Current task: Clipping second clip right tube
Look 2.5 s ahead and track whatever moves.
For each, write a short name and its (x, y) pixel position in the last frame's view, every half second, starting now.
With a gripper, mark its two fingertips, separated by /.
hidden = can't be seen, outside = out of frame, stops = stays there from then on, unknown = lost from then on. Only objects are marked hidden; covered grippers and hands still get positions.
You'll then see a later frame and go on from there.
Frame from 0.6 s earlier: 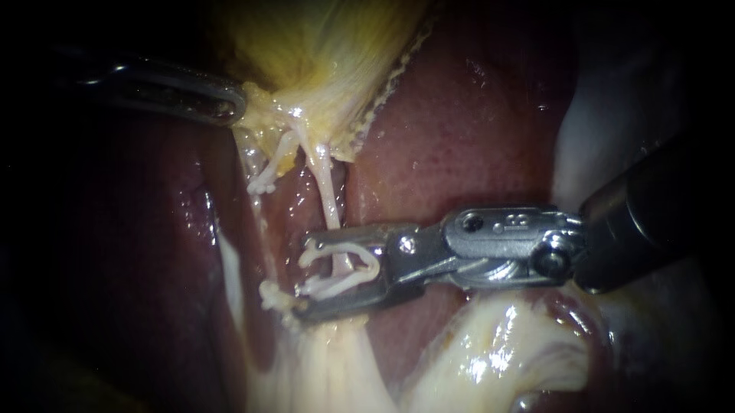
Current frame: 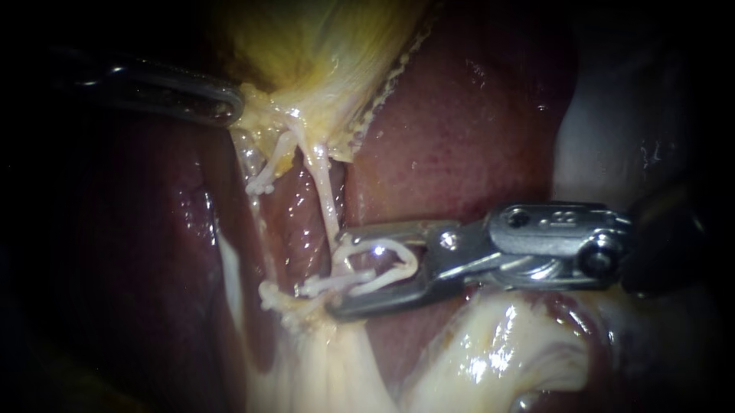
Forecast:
white surgical clip: (378, 265) (394, 250) (374, 256) (355, 262) (335, 268) (332, 272)
right gripper: (341, 237)/(328, 310) (361, 226)/(348, 289) (340, 240)/(329, 293) (319, 254)/(310, 297) (299, 267)/(291, 301) (294, 272)/(289, 296)

